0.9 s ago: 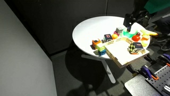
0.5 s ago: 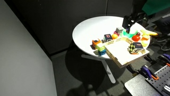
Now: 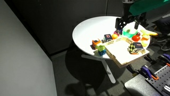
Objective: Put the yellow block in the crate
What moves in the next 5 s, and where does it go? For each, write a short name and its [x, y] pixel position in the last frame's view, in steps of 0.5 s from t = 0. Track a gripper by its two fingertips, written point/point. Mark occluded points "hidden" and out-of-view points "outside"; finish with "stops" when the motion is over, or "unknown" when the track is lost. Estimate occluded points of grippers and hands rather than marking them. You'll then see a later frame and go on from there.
gripper: [136, 28]/[122, 33] [125, 31]/[112, 34] [117, 32]/[106, 35] [117, 32]/[105, 35] [113, 33]/[102, 36] [109, 37]/[100, 39] [110, 38]/[101, 42] [110, 41]/[102, 45] [109, 42]/[101, 46] [107, 43]/[99, 47] [105, 44]/[99, 47]

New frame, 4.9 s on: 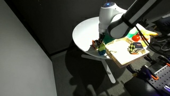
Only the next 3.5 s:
yellow block: [101, 47] [102, 46] [106, 46] [111, 48] stops
gripper: [105, 44]/[99, 47] [105, 44]/[100, 46] [108, 42]/[104, 44] [118, 40]/[110, 43] [122, 38]/[113, 40] [126, 36]/[115, 39] [130, 32]/[119, 35] unknown

